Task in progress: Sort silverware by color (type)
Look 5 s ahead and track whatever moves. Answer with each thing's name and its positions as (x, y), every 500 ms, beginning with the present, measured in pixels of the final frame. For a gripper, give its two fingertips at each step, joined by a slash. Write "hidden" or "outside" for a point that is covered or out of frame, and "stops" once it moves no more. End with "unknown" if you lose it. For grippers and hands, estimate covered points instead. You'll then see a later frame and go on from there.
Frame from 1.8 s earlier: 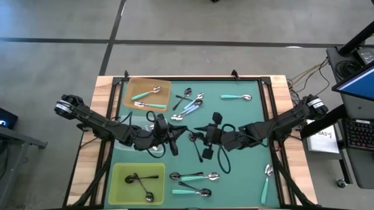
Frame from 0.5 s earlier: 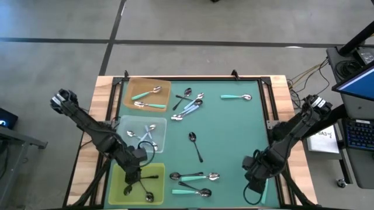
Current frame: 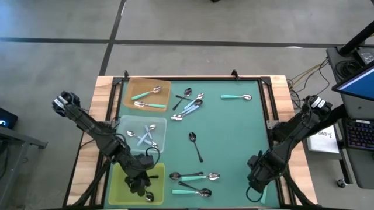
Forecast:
black spoon: (140, 189) (148, 190) stops
green-handled spoon: (266, 184) (266, 184) (266, 184) hidden hidden (262, 183) (258, 180) (258, 181) (235, 165) (203, 136) (198, 118)
robot's left gripper: (149, 183)/(149, 186) (152, 183)/(150, 188) (144, 166)/(142, 171) (147, 160)/(145, 165) (154, 163)/(153, 168) (162, 162)/(163, 167) (169, 165)/(170, 169) (171, 162)/(172, 166) (171, 137)/(173, 141) (158, 113)/(161, 117) (163, 98)/(164, 102)
robot's right gripper: (266, 182)/(268, 179) (269, 182)/(273, 181) (266, 184)/(270, 183) (268, 189)/(270, 186) (271, 190)/(270, 186) (266, 186)/(263, 183) (260, 182)/(258, 179) (259, 181)/(258, 180) (237, 167)/(237, 166) (203, 138)/(203, 137) (192, 112)/(192, 111)

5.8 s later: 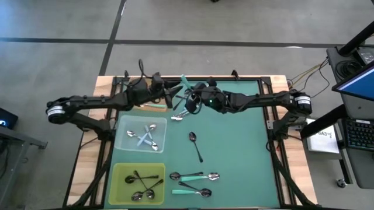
green-handled spoon: (189, 89) (188, 89) (184, 88) (175, 87) (158, 90) (145, 94) (147, 97) (149, 100) (147, 98) (148, 101) (154, 104)
green-handled spoon: hidden hidden hidden hidden hidden (148, 94) (153, 96) (157, 98) stops
robot's left gripper: (180, 82)/(182, 85) (182, 77)/(184, 80) (181, 77)/(182, 78) (171, 71)/(172, 72) (144, 72)/(145, 72) (143, 81)/(144, 82) (156, 91)/(156, 92) (154, 90)/(155, 91) (154, 89)/(155, 90) (155, 94)/(157, 97) (155, 91)/(158, 97)
robot's right gripper: (188, 88)/(189, 88) (184, 89)/(185, 88) (184, 87)/(184, 86) (185, 85)/(189, 79) (196, 84)/(200, 79) (198, 80)/(202, 76) (201, 83)/(205, 78) (224, 92)/(228, 88) (231, 94)/(235, 90) (230, 94)/(234, 90) (239, 100)/(242, 96)

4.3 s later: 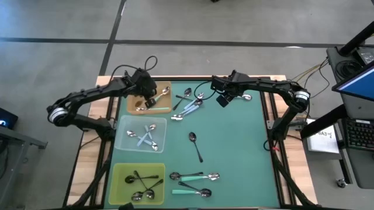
green-handled spoon: (145, 99) (152, 103) (154, 104) stops
green-handled spoon: (236, 97) (236, 97) (236, 97) (236, 98) (225, 91) (206, 81) (190, 72) (188, 74) (185, 77) stops
robot's left gripper: (154, 92)/(155, 93) (155, 92)/(158, 97) (155, 91)/(158, 97) (156, 91)/(158, 97) (161, 82)/(165, 86) (171, 73)/(173, 78) (169, 65)/(172, 69) (173, 70)/(175, 74) (173, 67)/(175, 71) (174, 69)/(175, 74) (174, 72)/(174, 72)
robot's right gripper: (230, 94)/(234, 90) (236, 99)/(239, 95) (236, 97)/(238, 94) (233, 100)/(234, 96) (233, 100)/(233, 99) (204, 73)/(205, 72) (185, 70)/(185, 69) (180, 71)/(180, 70) (177, 75)/(178, 74) stops

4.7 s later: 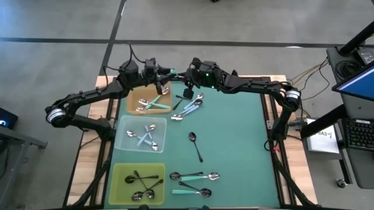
green-handled spoon: (183, 78) (182, 78) (182, 78) (181, 77) (180, 76) (180, 76) (177, 77) (164, 82) (152, 88) (145, 94) (146, 101)
robot's left gripper: (174, 70)/(175, 73) (174, 72)/(174, 72) (174, 73)/(174, 73) (173, 69)/(175, 73) (174, 69)/(175, 72) (172, 65)/(174, 69) (173, 65)/(174, 69) (173, 66)/(174, 67) (166, 76)/(167, 77) (151, 88)/(152, 90) (154, 95)/(156, 100)
robot's right gripper: (176, 77)/(176, 76) (177, 76)/(177, 75) (177, 74)/(177, 73) (175, 76)/(176, 75) (175, 76)/(175, 75) (174, 72)/(175, 72) (175, 73)/(175, 72) (174, 75)/(174, 75) (185, 79)/(186, 77) (201, 90)/(202, 88) (206, 106)/(208, 104)

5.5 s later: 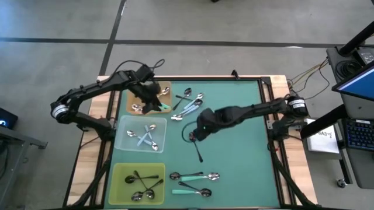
black spoon: (196, 146) (196, 146) (196, 146) (195, 145) (185, 122) (172, 96) (161, 85) (158, 85) (159, 87) (160, 97) (147, 127)
robot's left gripper: (161, 106)/(161, 111) (164, 125)/(161, 130) (160, 124)/(157, 129) (154, 116)/(150, 122) (149, 96)/(150, 102) (159, 93)/(161, 98) (161, 86)/(163, 91) (166, 84)/(168, 89) (167, 87)/(167, 87) (164, 98)/(164, 98) (145, 134)/(145, 134)
robot's right gripper: (204, 129)/(206, 128) (200, 146)/(202, 145) (195, 149)/(197, 147) (197, 145)/(197, 145) (186, 123)/(186, 123) (174, 97)/(174, 97) (164, 81)/(164, 81) (160, 82)/(160, 82) (160, 82)/(160, 82) (173, 90)/(176, 85) (195, 110)/(198, 107)

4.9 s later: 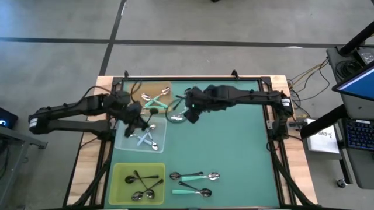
black spoon: (148, 121) (144, 148) (139, 174) (134, 189) hidden hidden hidden (133, 191) stops
green-handled spoon: (200, 177) (200, 177) (200, 177) (200, 177) (200, 177) (200, 177) (200, 175) (200, 172) (186, 147) (163, 117) (161, 98)
robot's left gripper: (148, 127)/(148, 127) (131, 169)/(131, 169) (128, 181)/(128, 182) (139, 187)/(138, 192) (153, 182)/(153, 189) (155, 179)/(155, 186) (159, 175)/(159, 182) (161, 165)/(162, 173) (156, 150)/(157, 157) (146, 120)/(149, 126) (135, 99)/(139, 103)
robot's right gripper: (193, 105)/(196, 101) (199, 131)/(201, 127) (200, 158)/(201, 153) (198, 169)/(199, 164) (199, 177)/(198, 173) (199, 181)/(198, 177) (199, 182)/(199, 178) (199, 177)/(199, 176) (186, 147)/(186, 146) (160, 116)/(161, 115) (160, 97)/(161, 96)

